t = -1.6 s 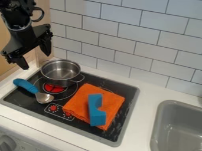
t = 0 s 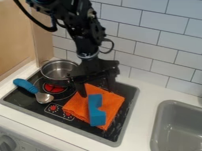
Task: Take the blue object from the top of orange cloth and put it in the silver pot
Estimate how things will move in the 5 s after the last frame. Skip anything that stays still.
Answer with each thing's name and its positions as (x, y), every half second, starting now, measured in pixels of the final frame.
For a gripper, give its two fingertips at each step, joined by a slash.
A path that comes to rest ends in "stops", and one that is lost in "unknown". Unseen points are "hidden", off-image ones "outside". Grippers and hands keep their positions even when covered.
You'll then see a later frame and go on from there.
blue arch block: (97, 110) (97, 110) (97, 110) (99, 108) (101, 105) (96, 83) (80, 69) (65, 64) (60, 67) (59, 69) (58, 70)
black robot gripper: (85, 96)/(111, 91) (85, 107)/(109, 102) (86, 117)/(108, 113) (90, 116)/(104, 110) (92, 112)/(105, 107) (87, 89)/(99, 84) (72, 74)/(83, 69) (57, 70)/(67, 65) (52, 72)/(66, 67) (49, 75)/(68, 70) (47, 77)/(68, 71)

